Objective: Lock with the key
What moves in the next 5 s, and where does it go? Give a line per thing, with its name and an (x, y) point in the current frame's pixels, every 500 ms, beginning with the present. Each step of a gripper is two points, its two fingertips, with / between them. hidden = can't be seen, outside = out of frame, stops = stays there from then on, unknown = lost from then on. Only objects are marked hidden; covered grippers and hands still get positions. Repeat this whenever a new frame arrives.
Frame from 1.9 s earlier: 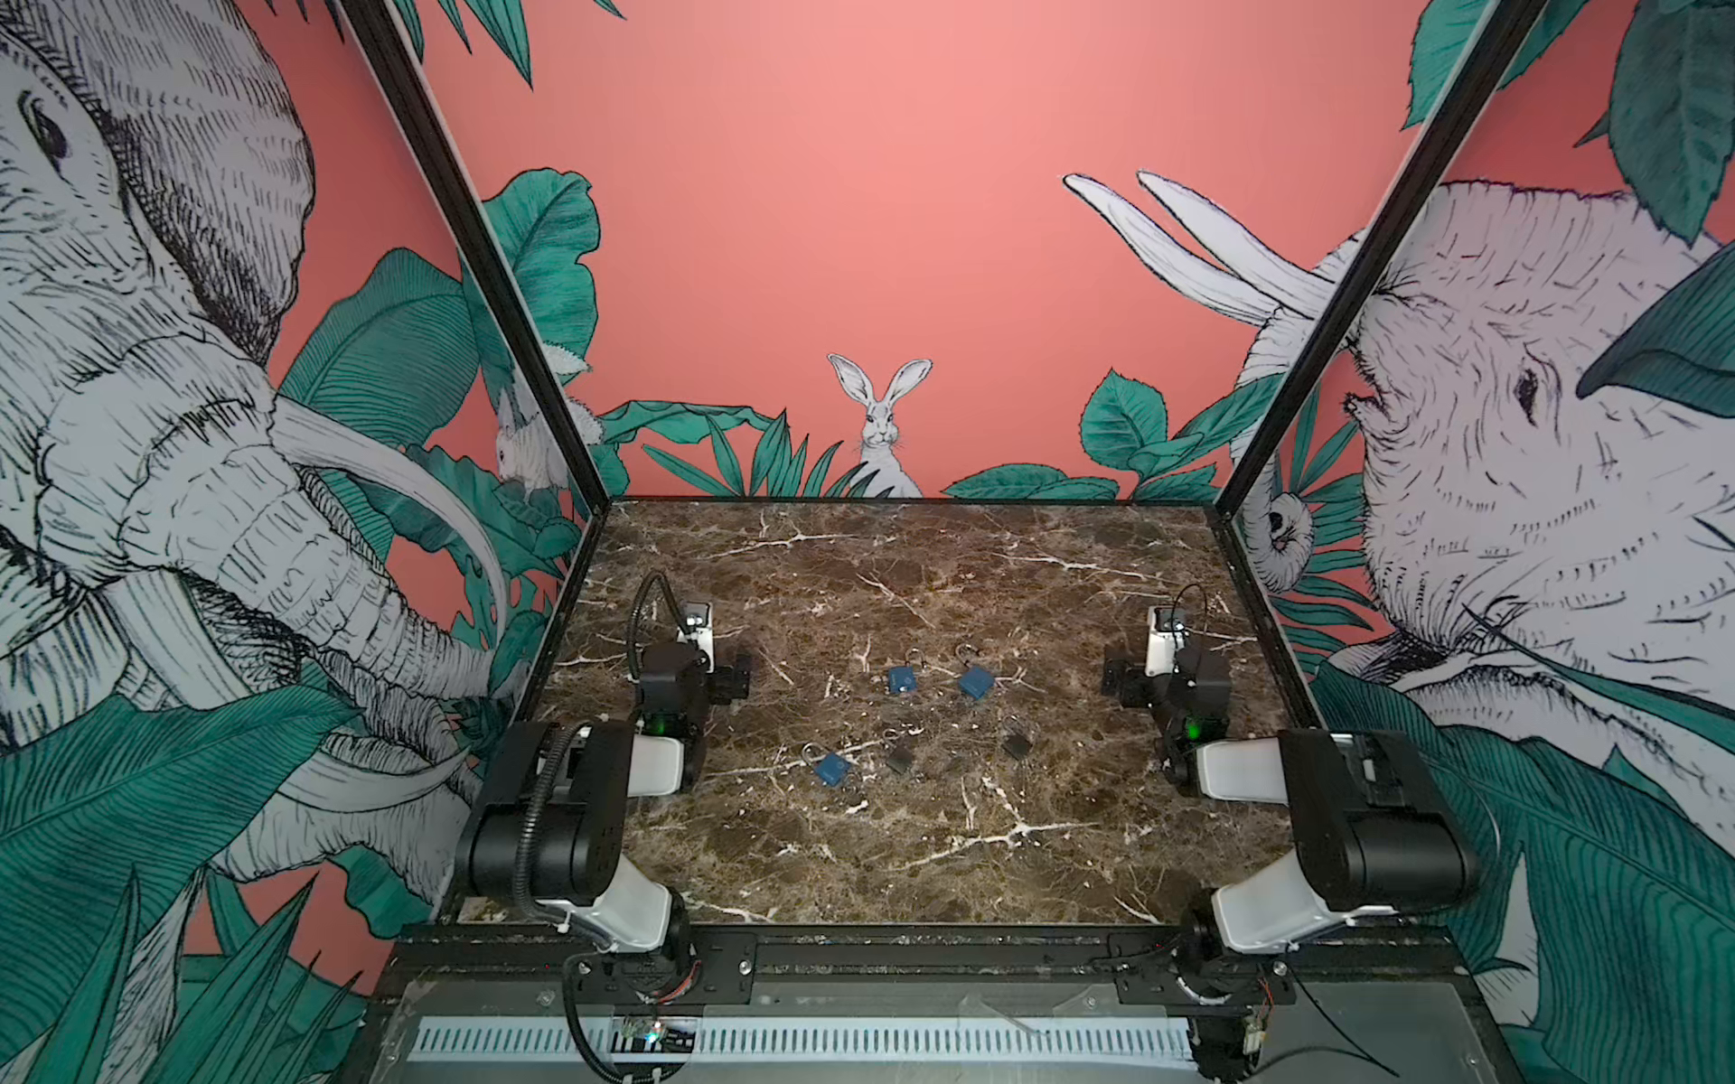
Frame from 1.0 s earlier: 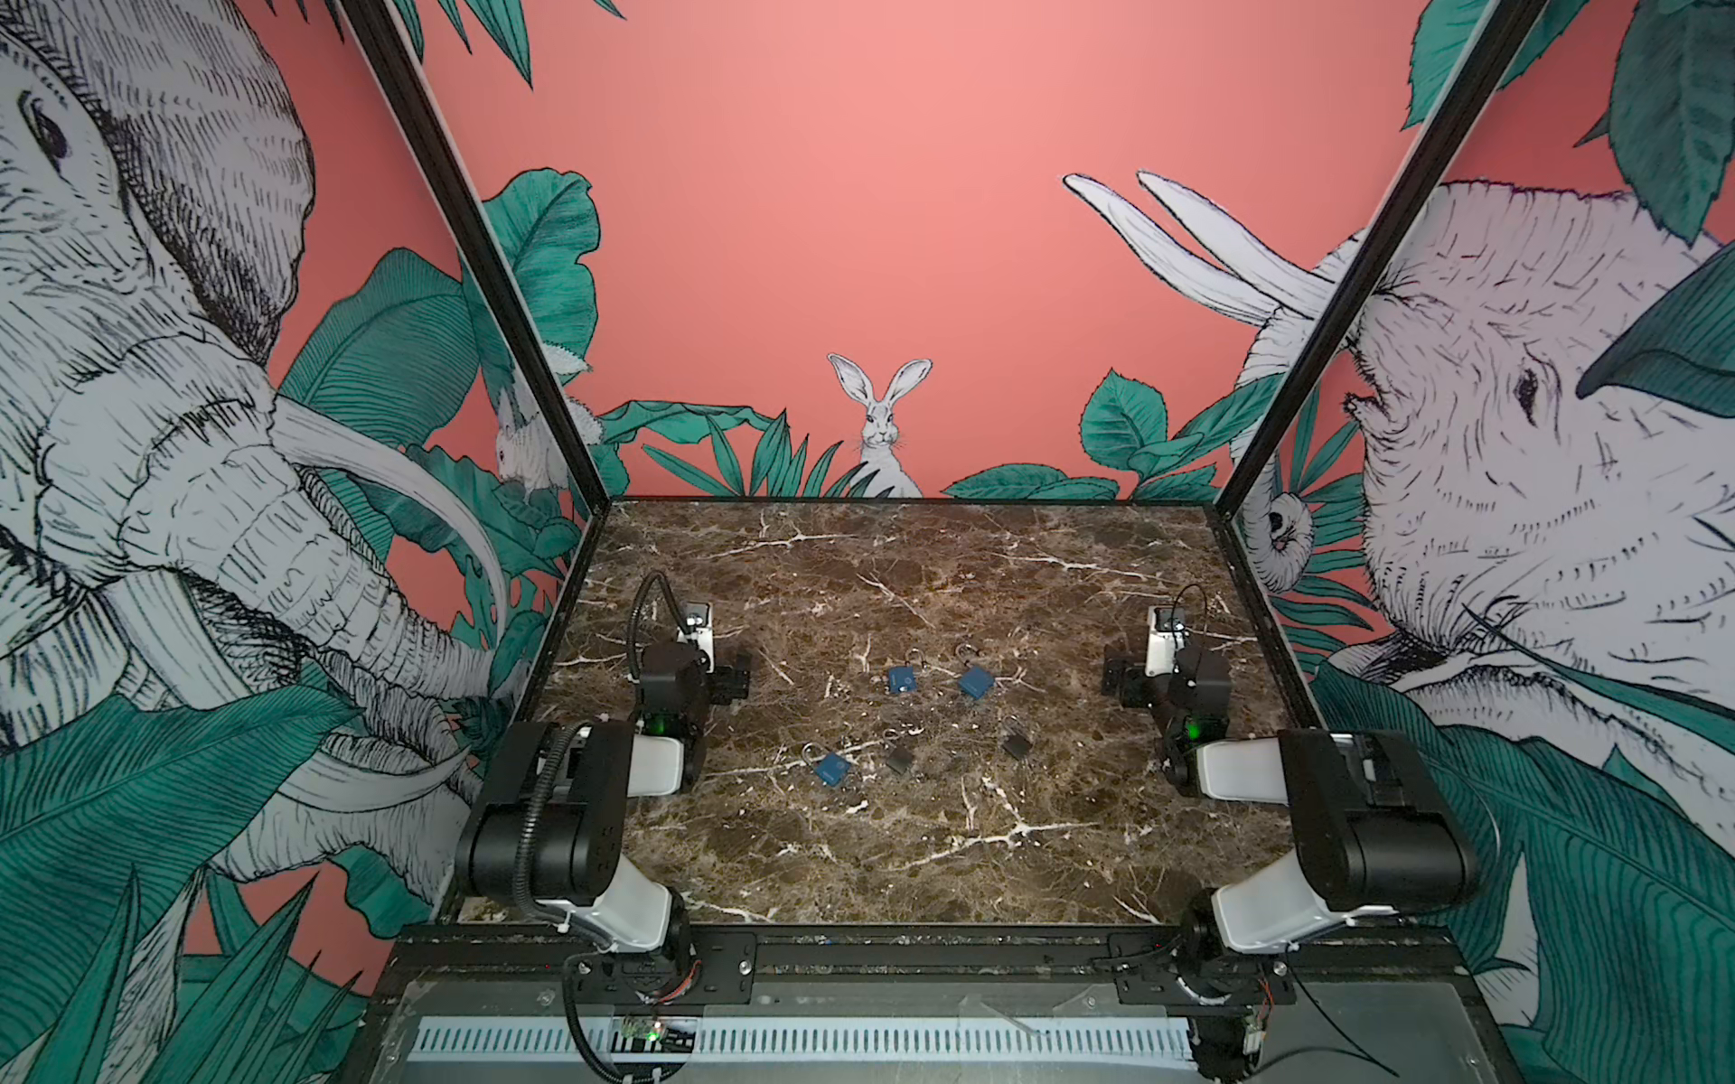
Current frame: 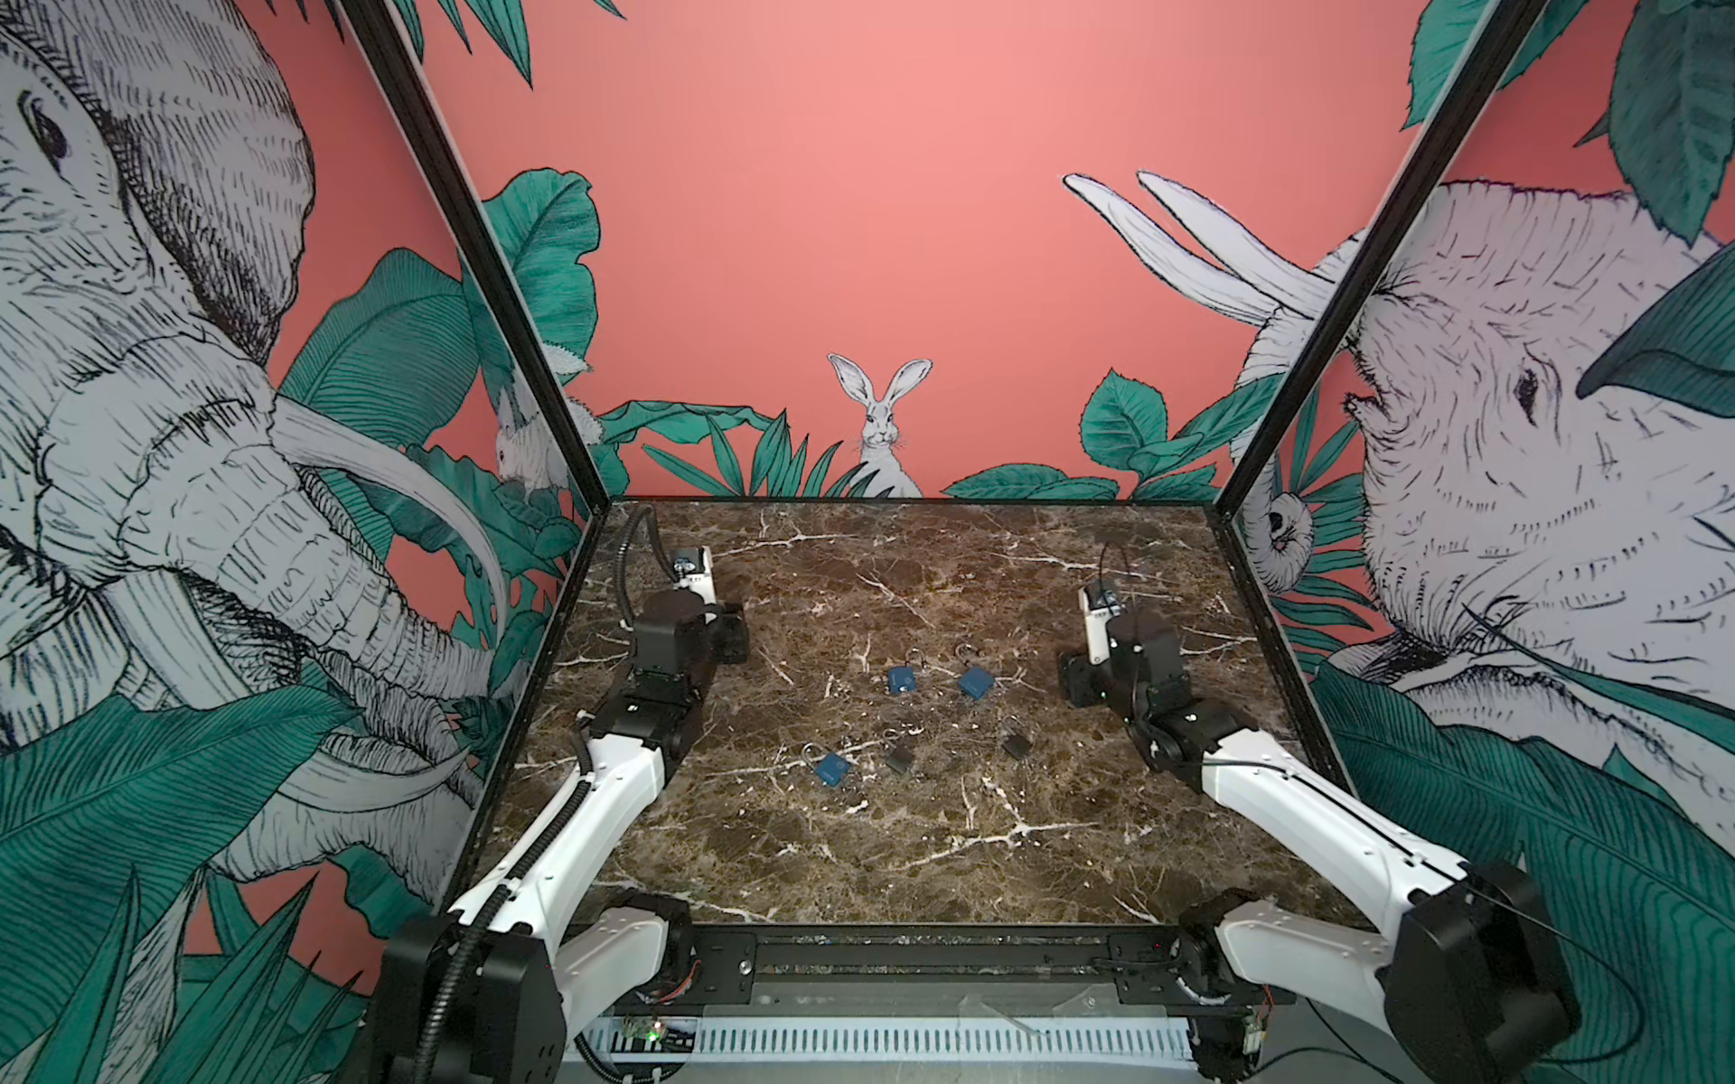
black padlock with key: (1017, 745) (1017, 745) hidden hidden hidden hidden hidden hidden (962, 683) stops
robot's left gripper: (702, 602)/(736, 600) (756, 643)/(787, 643) (770, 650)/(799, 650) (773, 649)/(801, 649) (774, 647)/(801, 647) (785, 635)/(808, 636) (856, 644)/(875, 647) (922, 659)/(935, 659) (960, 665)/(971, 665) stops
robot's right gripper: (1060, 648)/(1106, 642) (1025, 723)/(1058, 713) (1007, 752)/(1036, 741) (1005, 748)/(1026, 741) (1003, 748)/(1024, 740) (1000, 733)/(1015, 726) (976, 698)/(990, 689) (964, 705)/(978, 695) stops

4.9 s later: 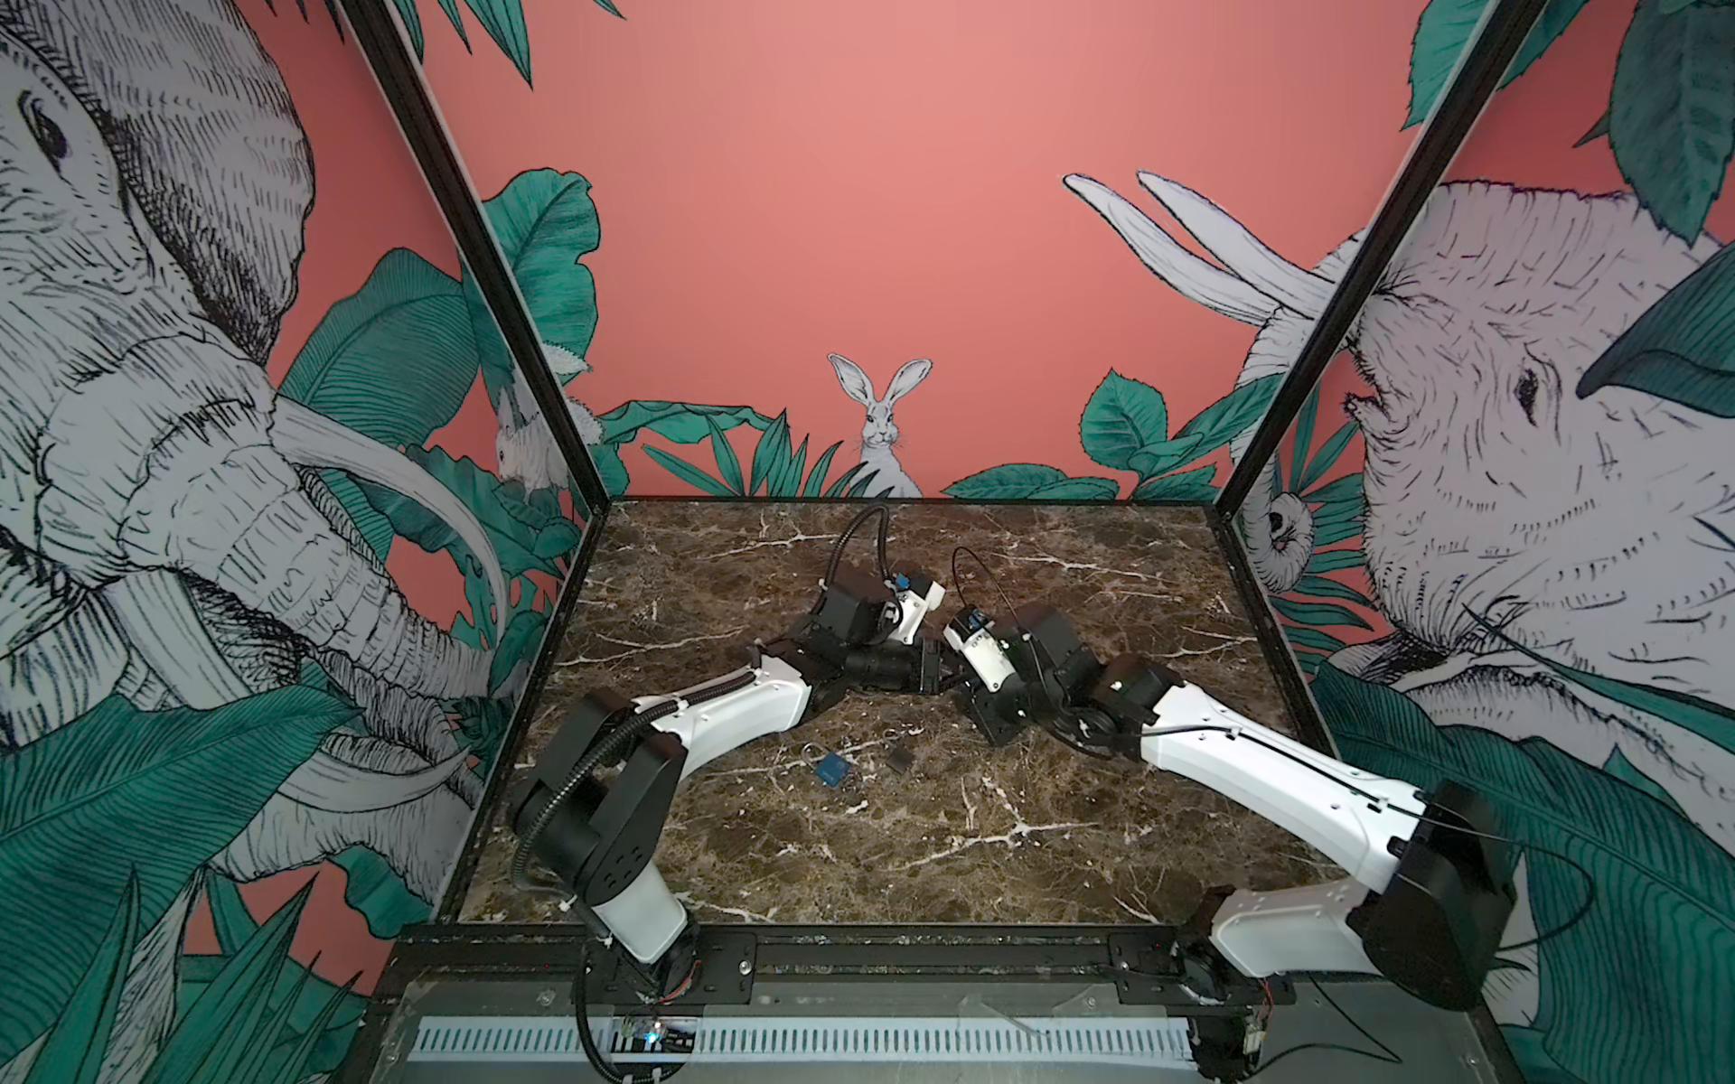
black padlock with key: (962, 683) (962, 683) (962, 683) (974, 648) (987, 612) (995, 585) (1006, 577) (1011, 577) (1011, 577) (1020, 582) (1013, 606)
robot's left gripper: (965, 674)/(976, 673) (970, 671)/(979, 671) (976, 670)/(978, 670) (976, 663)/(977, 663) (994, 585)/(996, 584) (994, 571)/(995, 571) (1017, 568)/(1018, 567) (1016, 567)/(1018, 566) (1016, 564)/(1017, 563) (985, 564)/(1003, 552) (954, 543)/(969, 548)
robot's right gripper: (958, 703)/(972, 694) (957, 704)/(971, 694) (958, 705)/(971, 695) (945, 704)/(979, 681) (1034, 630)/(1059, 625) (1016, 591)/(1030, 584) (1010, 596)/(1019, 590) (1013, 601)/(1021, 596) (1014, 601)/(1017, 599) (1019, 605)/(1022, 603) (1015, 630)/(1018, 628)

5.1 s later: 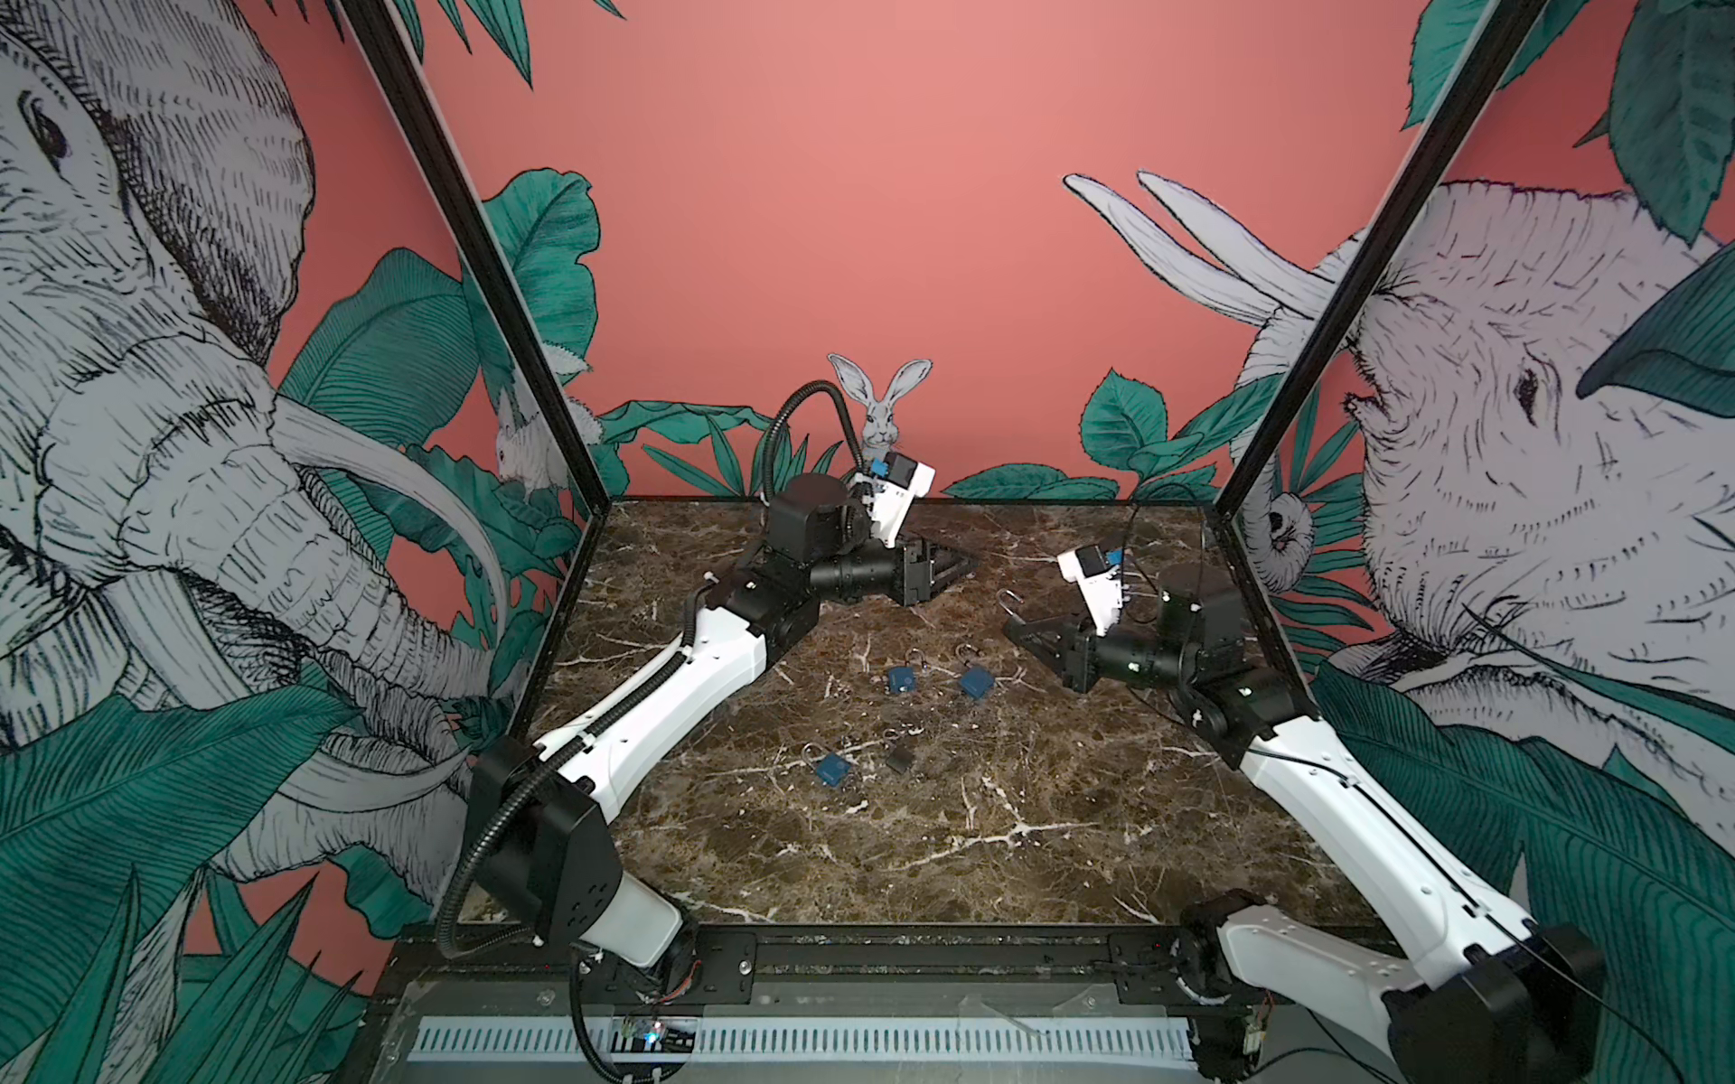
black padlock with key: (1011, 612) (1000, 621) (995, 619) (991, 615) (986, 611) stops
robot's left gripper: (965, 555)/(979, 562) (993, 602)/(1004, 609) (992, 600)/(1003, 607) (974, 598)/(983, 602) (972, 606)/(980, 610) (971, 578)/(980, 582) (977, 589)/(985, 592) (972, 598)/(979, 602) stops

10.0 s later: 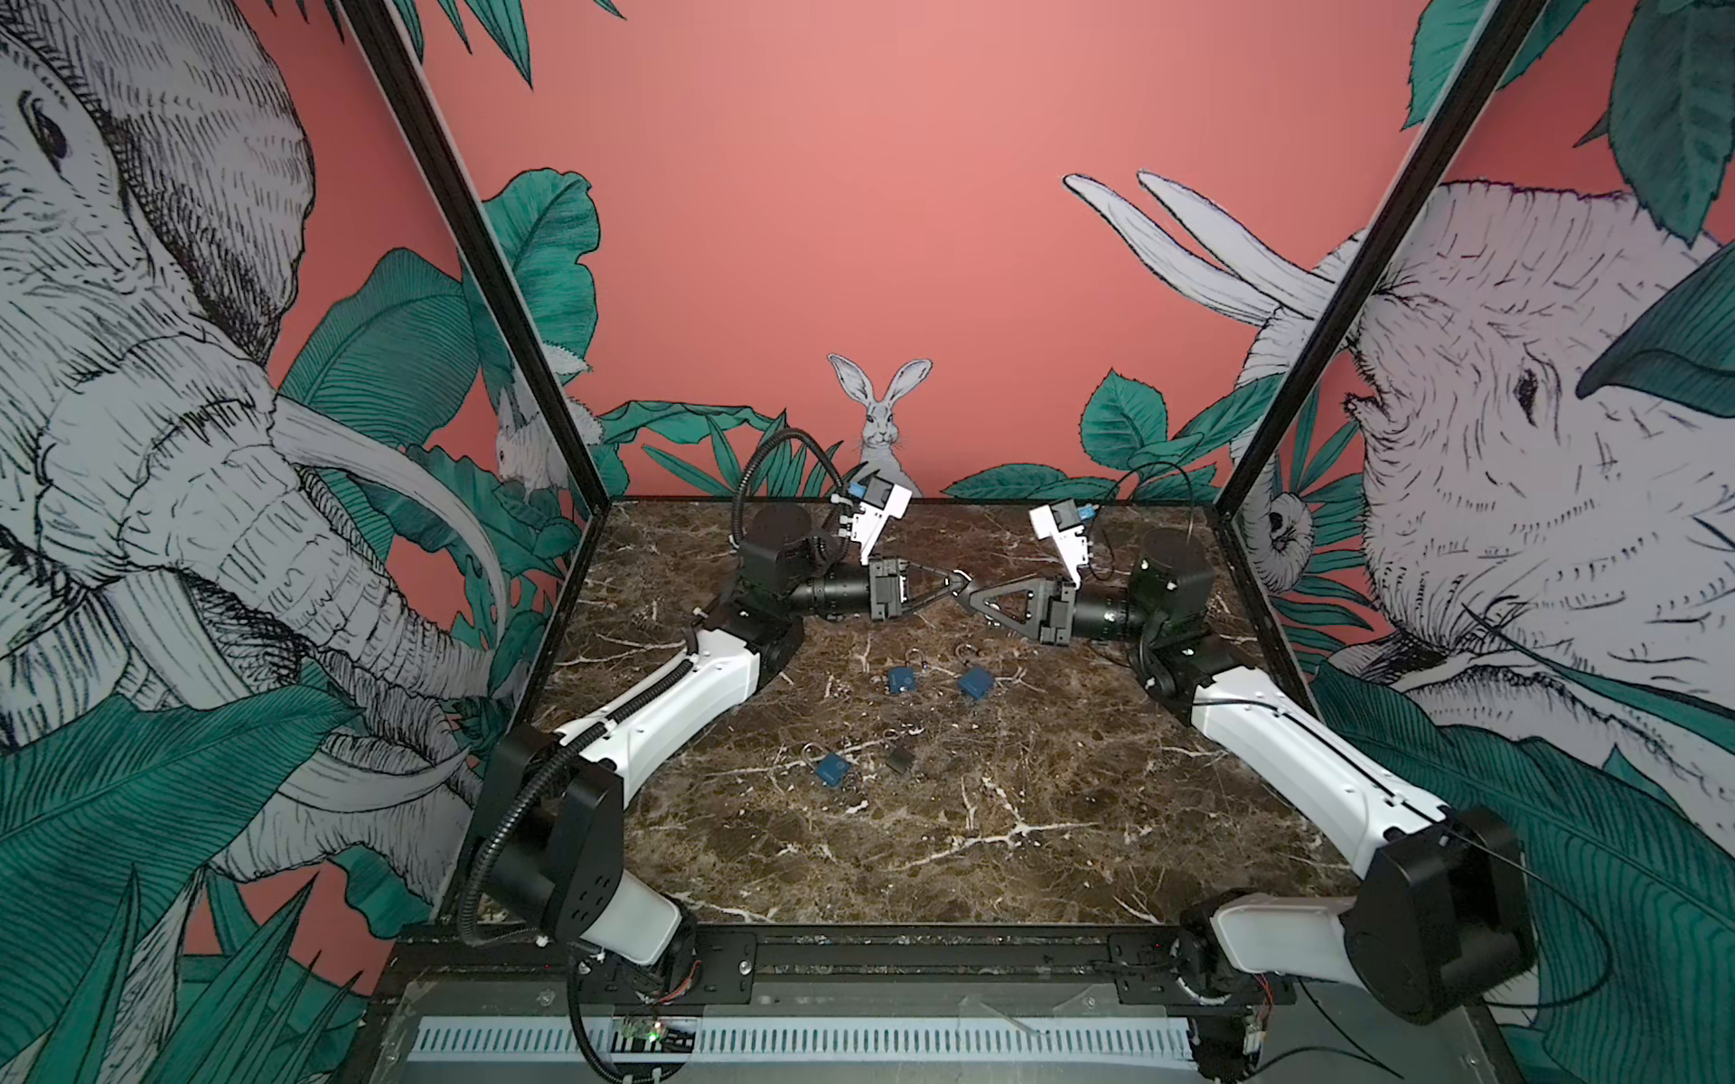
black padlock with key: (960, 585) (960, 585) (969, 581) (971, 578) (969, 575) (968, 572) (973, 596) (978, 624) (1007, 657) (1041, 666) (1071, 694)
robot's left gripper: (959, 583)/(961, 584) (961, 583)/(962, 583) (958, 571)/(959, 571) (956, 565)/(957, 565) (958, 559)/(958, 559) (954, 554)/(955, 554) (940, 541)/(940, 541) (936, 570)/(937, 570) (998, 644)/(999, 644) (1050, 649)/(1052, 649) (1069, 683)/(1070, 682)
robot's right gripper: (971, 602)/(971, 601) (971, 602)/(971, 602) (990, 594)/(989, 593) (998, 588)/(996, 588) (992, 587)/(991, 586) (992, 587)/(992, 587) (1005, 589)/(1005, 589) (1037, 602)/(1037, 602) (1108, 624)/(1108, 624) (1130, 651)/(1130, 651) (1129, 656)/(1129, 656)

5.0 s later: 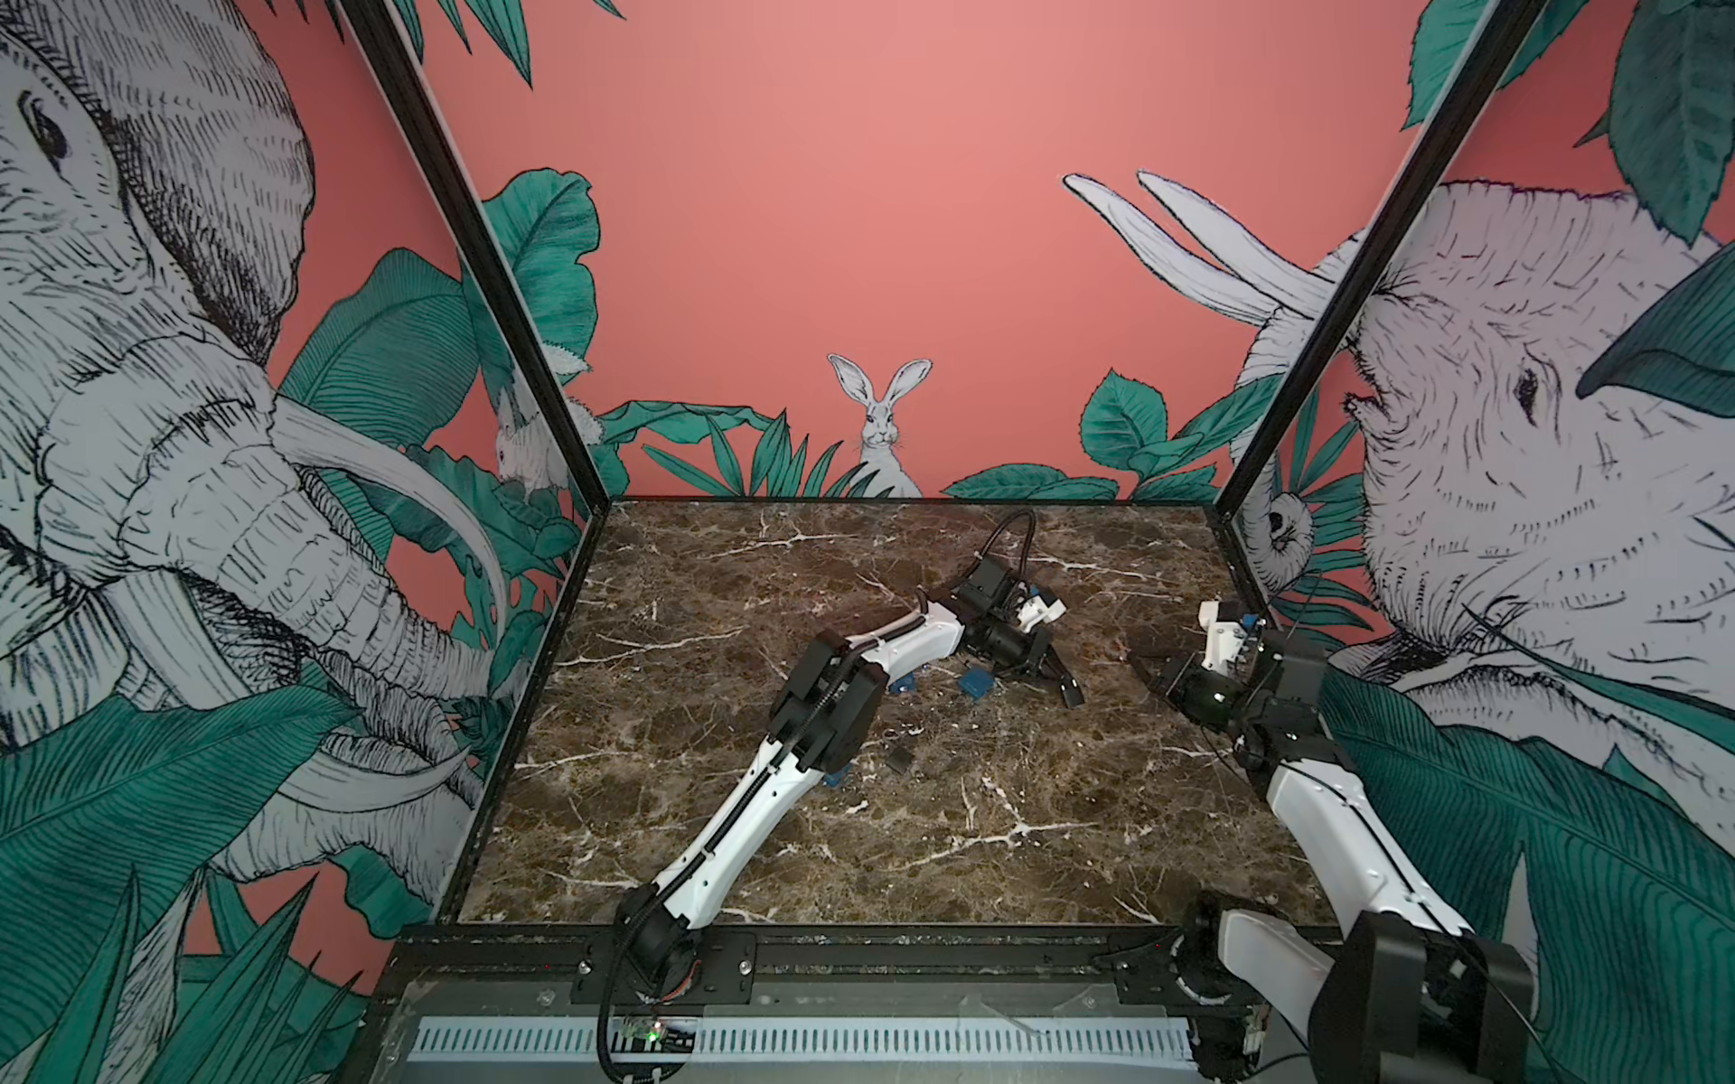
robot's left gripper: (1070, 681)/(1071, 680) (1064, 683)/(1075, 679) (1058, 654)/(1072, 650) (1039, 602)/(1052, 599) (1006, 589)/(1018, 586) (1005, 593)/(1017, 589) (946, 603)/(958, 600) (874, 622)/(886, 617) stops
robot's right gripper: (1130, 655)/(1130, 655) (1125, 666)/(1125, 666) (1108, 680)/(1108, 680) (1095, 681)/(1095, 681) (1085, 684)/(1085, 684) (1085, 678)/(1097, 684) (1031, 680)/(1052, 679) (969, 685)/(997, 673) (966, 685)/(992, 670) stops

